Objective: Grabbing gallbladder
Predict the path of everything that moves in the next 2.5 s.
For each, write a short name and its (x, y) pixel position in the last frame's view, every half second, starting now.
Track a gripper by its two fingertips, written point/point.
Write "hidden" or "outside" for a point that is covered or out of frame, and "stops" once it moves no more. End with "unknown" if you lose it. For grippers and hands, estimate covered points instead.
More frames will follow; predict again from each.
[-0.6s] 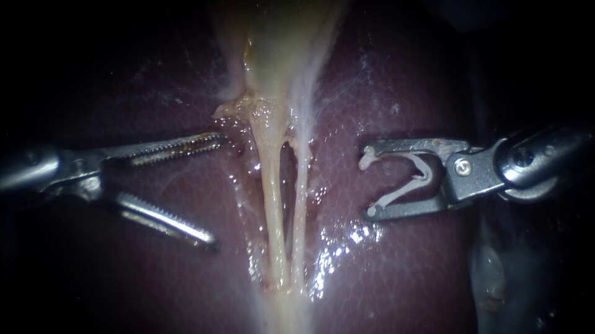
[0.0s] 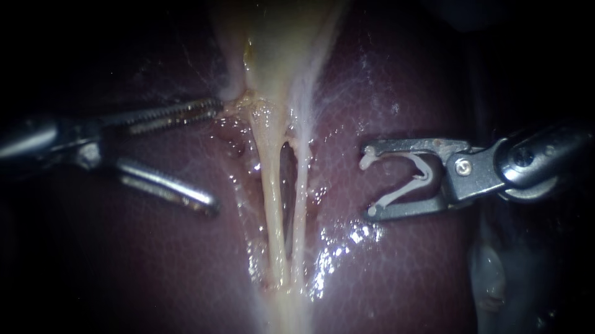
yellow-green gallbladder: (277, 51) (277, 51) (284, 50) (283, 47) (277, 43) (271, 39)
left gripper: (221, 106)/(215, 208) (236, 56)/(236, 141) (258, 85)/(257, 120) (257, 89)/(255, 104) (240, 77)/(239, 91) (227, 68)/(226, 81)

